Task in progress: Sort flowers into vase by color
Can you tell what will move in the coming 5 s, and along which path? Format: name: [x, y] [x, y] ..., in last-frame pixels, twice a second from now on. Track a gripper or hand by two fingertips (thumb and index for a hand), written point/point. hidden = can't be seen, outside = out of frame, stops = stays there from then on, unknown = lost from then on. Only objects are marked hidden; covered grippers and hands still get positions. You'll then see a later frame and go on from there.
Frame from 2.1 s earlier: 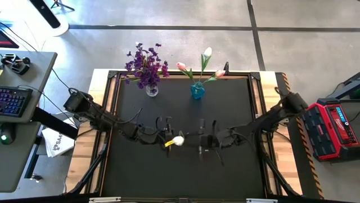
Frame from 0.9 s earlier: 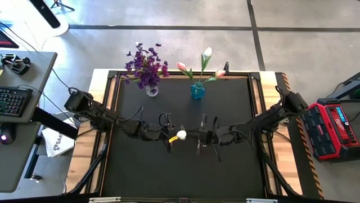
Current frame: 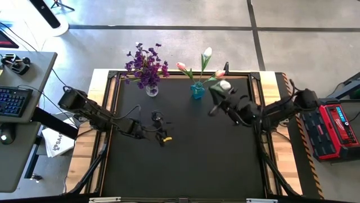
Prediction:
white tulip: [219, 89] [204, 78] [202, 76] [202, 78] stops
left gripper: [173, 122]/[173, 129] [173, 122]/[172, 130] [172, 122]/[171, 130] [168, 121]/[167, 129] [156, 118]/[157, 126] [154, 124]/[155, 130] [155, 124]/[156, 130] [157, 124]/[158, 129] [159, 123]/[159, 128] [151, 119]/[151, 122] [143, 115]/[143, 116]
right gripper: [209, 89]/[210, 88] [200, 78]/[201, 77] [202, 76]/[204, 73] [205, 85]/[211, 77] [214, 120]/[216, 111] [219, 133]/[219, 127] [222, 131]/[221, 126] [224, 126]/[224, 122] [227, 121]/[227, 118] stops

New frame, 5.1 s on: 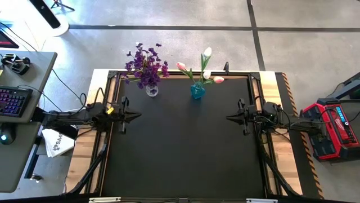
left gripper: [142, 114]/[142, 115] [141, 117]/[141, 118] [141, 120]/[141, 121] [141, 120]/[141, 122] [141, 121]/[141, 122] [141, 118]/[141, 119] stops
human hand: outside outside outside outside outside outside outside outside [0, 145]/[8, 136] [0, 140]/[5, 130] [0, 134]/[2, 123]

